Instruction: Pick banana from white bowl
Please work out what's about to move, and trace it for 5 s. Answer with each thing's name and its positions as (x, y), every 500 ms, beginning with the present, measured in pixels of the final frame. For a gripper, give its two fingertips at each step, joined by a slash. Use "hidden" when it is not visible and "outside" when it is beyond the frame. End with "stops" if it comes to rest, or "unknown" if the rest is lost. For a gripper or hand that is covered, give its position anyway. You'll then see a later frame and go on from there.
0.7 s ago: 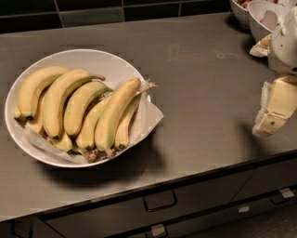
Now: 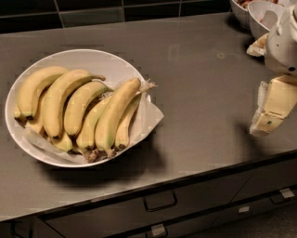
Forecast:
robot gripper: (249, 52)/(256, 133) (211, 50)/(229, 129) (172, 48)/(201, 125) (161, 45)/(193, 124) (131, 44)/(171, 119) (111, 51)/(152, 114) (108, 68)/(138, 113) (109, 75)/(133, 112) (111, 83)/(129, 108) (112, 88)/(128, 106) (113, 89)/(128, 107)

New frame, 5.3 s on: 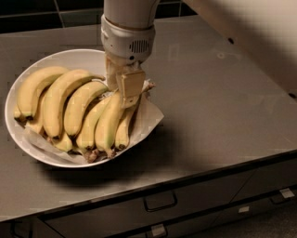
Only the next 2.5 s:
yellow banana: (114, 115) (114, 115) (113, 116) (113, 117) (112, 118) (106, 118)
robot gripper: (113, 89)/(128, 107) (113, 90)/(128, 108) (114, 91)/(128, 107) (115, 91)/(128, 107) (115, 92)/(128, 106) (109, 85)/(121, 99)

